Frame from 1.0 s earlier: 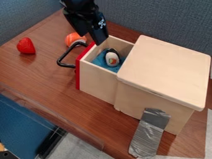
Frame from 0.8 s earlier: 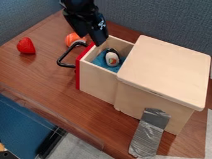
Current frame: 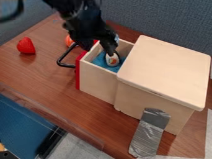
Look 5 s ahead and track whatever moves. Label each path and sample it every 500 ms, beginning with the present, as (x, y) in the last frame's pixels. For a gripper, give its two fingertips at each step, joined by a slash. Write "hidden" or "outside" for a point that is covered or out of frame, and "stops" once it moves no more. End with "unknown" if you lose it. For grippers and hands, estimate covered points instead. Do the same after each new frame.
black and white sushi roll: (112, 57) (112, 57) (112, 57) (112, 57) (112, 57) (111, 57) (110, 57) (111, 57) (114, 55) (124, 28) (105, 14)
black robot gripper: (87, 50)/(111, 55) (104, 52)/(130, 55) (110, 51)/(137, 52) (105, 50)/(132, 51) (101, 50)/(127, 50) (99, 52)/(124, 53) (98, 57)/(124, 57) (103, 56)/(117, 57) (109, 53)/(120, 53) (119, 26)/(130, 25) (99, 12)/(111, 11)

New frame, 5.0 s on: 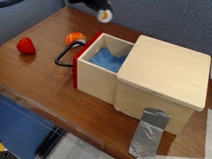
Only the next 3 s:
black and white sushi roll: (105, 14) (79, 8) (74, 12) (82, 17) (76, 22) (83, 28) (85, 28)
black robot gripper: (99, 12)/(111, 11) (74, 7)/(84, 6) (69, 11)/(78, 10) (77, 15)/(85, 14) (71, 18)/(80, 16) (69, 4)/(90, 1) outside

